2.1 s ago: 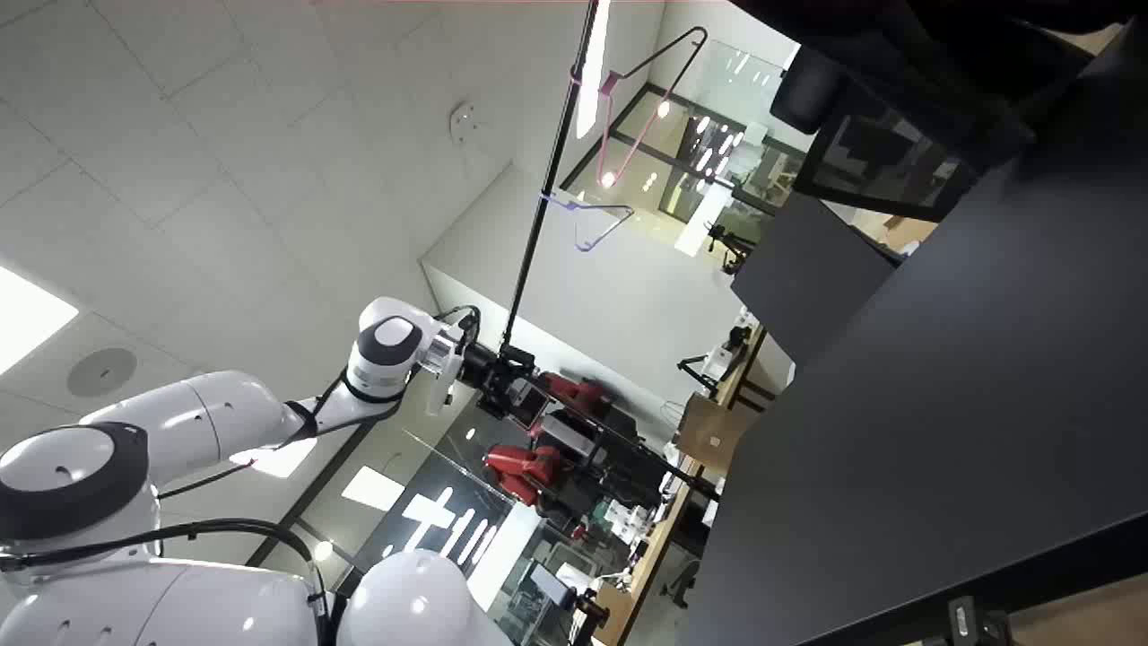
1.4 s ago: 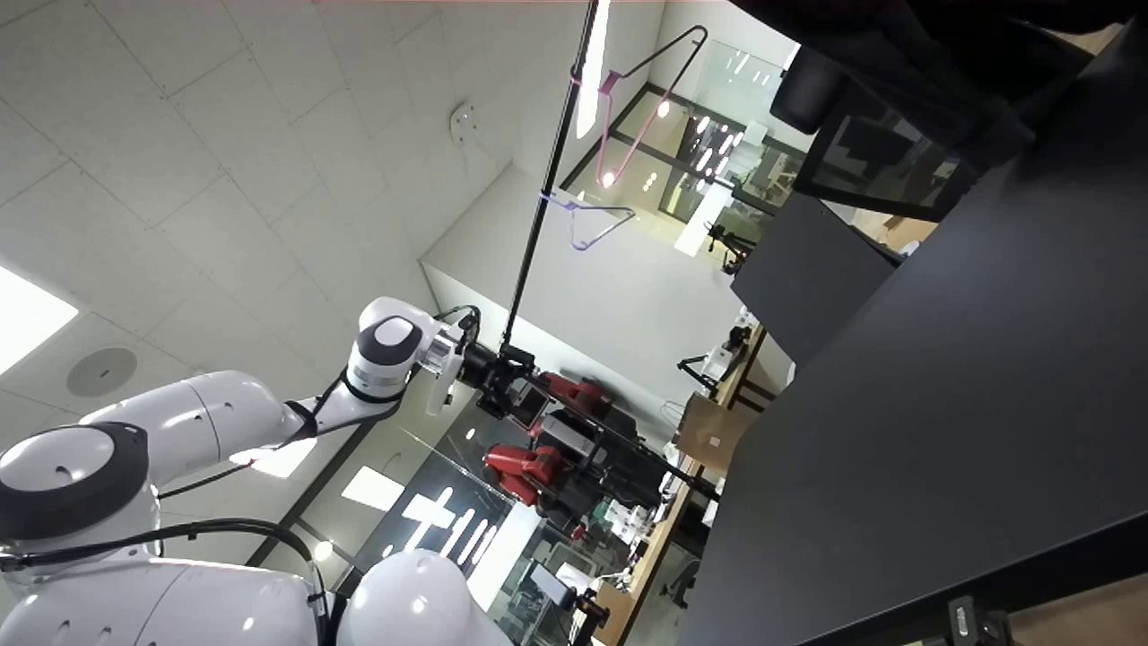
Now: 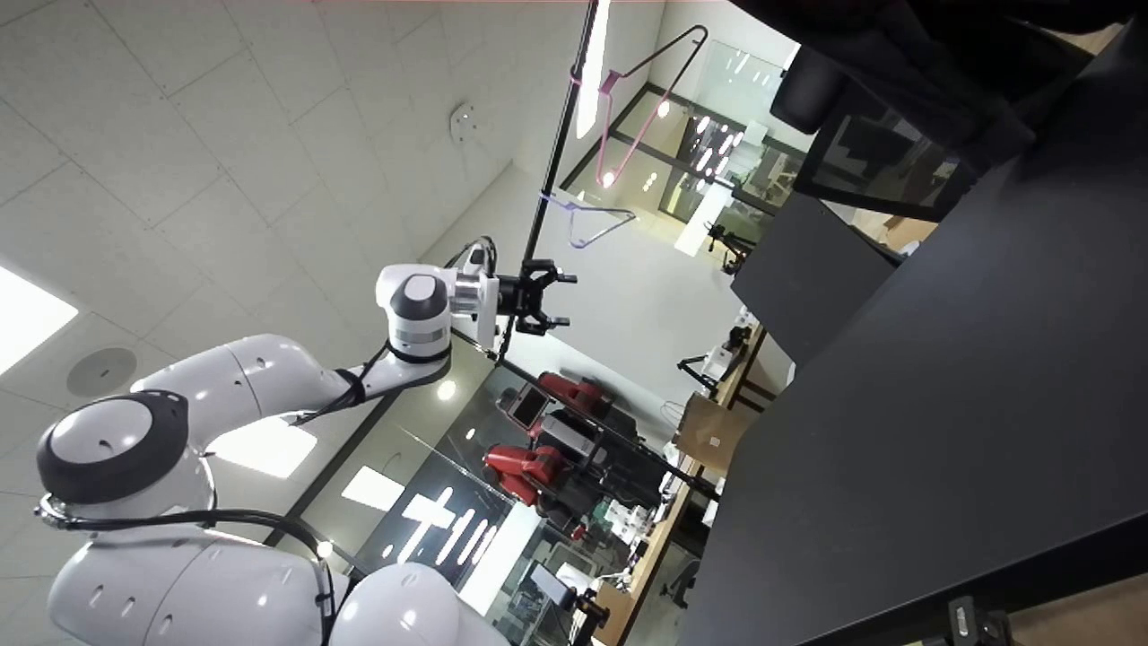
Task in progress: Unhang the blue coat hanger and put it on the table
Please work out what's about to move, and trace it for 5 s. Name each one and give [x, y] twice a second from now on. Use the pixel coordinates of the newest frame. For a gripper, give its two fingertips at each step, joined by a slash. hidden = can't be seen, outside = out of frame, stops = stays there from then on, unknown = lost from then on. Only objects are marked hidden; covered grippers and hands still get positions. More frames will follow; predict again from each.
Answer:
gripper: [576, 282]/[569, 322] [569, 221]/[566, 262] [554, 188]/[553, 227] [554, 188]/[554, 228] [555, 186]/[554, 224] [565, 186]/[562, 223] [567, 195]/[562, 228] [570, 203]/[568, 218] [565, 199]/[565, 202] stops

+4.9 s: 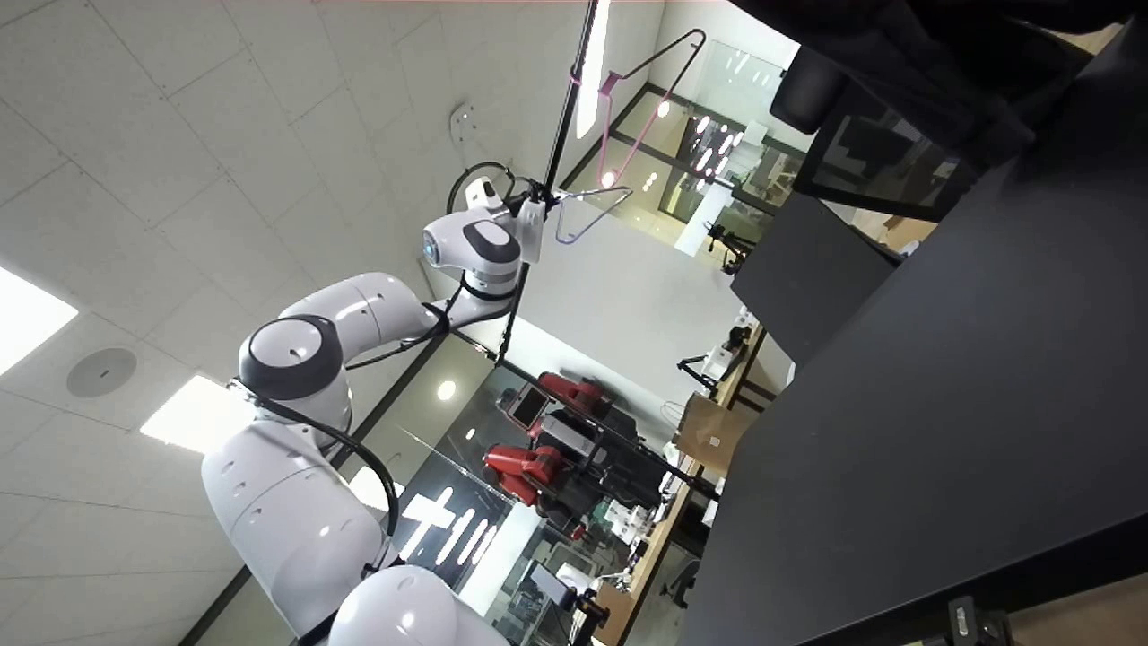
blue coat hanger: [581, 206] [575, 212] [566, 219] [563, 211] [566, 186] [571, 195] [597, 247] [639, 271] [642, 273] [670, 288] [705, 309]
black garment: [951, 59] [950, 60] [949, 62] [949, 63] [950, 63] [953, 63] [963, 65] [967, 67] [973, 69] [986, 73] [1055, 99]
gripper: [558, 196]/[557, 199] [555, 196]/[555, 199] [544, 206]/[544, 209] [543, 205]/[543, 209] [538, 177]/[538, 180] [542, 180]/[542, 183] [579, 236]/[578, 239] [620, 254]/[620, 257] [619, 254]/[619, 257] [649, 276]/[649, 279] [680, 294]/[680, 297]

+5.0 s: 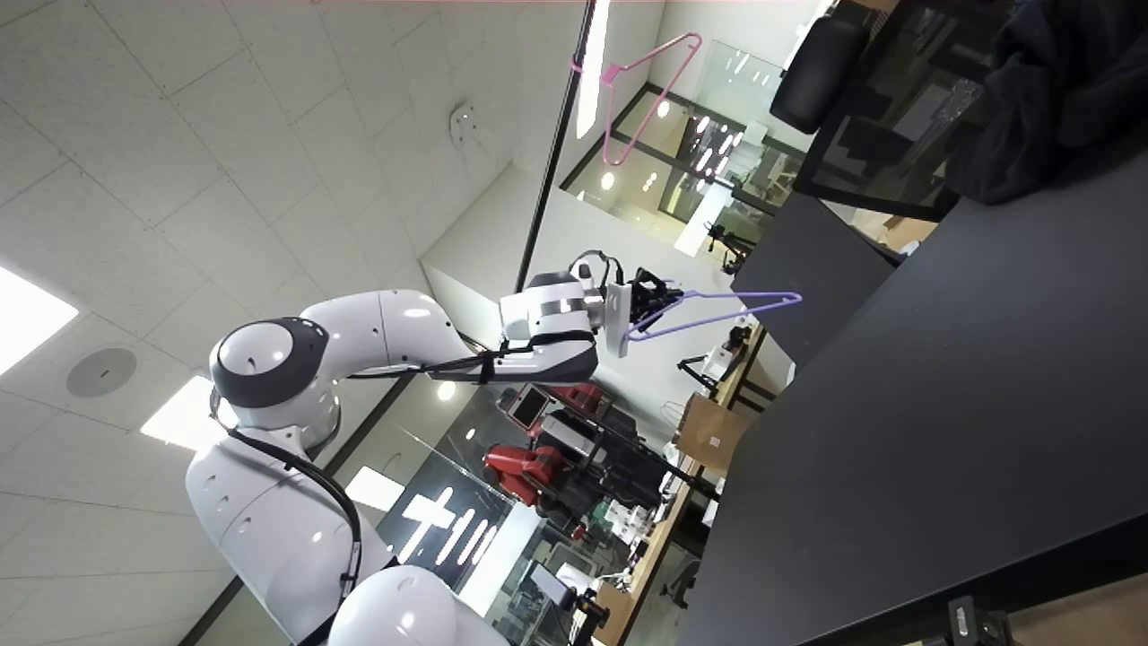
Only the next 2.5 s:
blue coat hanger: [705, 309] [705, 307] [714, 307] [745, 337] [781, 369] [810, 388]
gripper: [680, 294]/[680, 297] [679, 293]/[678, 297] [684, 286]/[683, 289] [719, 325]/[718, 329] [746, 354]/[746, 357] [746, 353]/[741, 376]

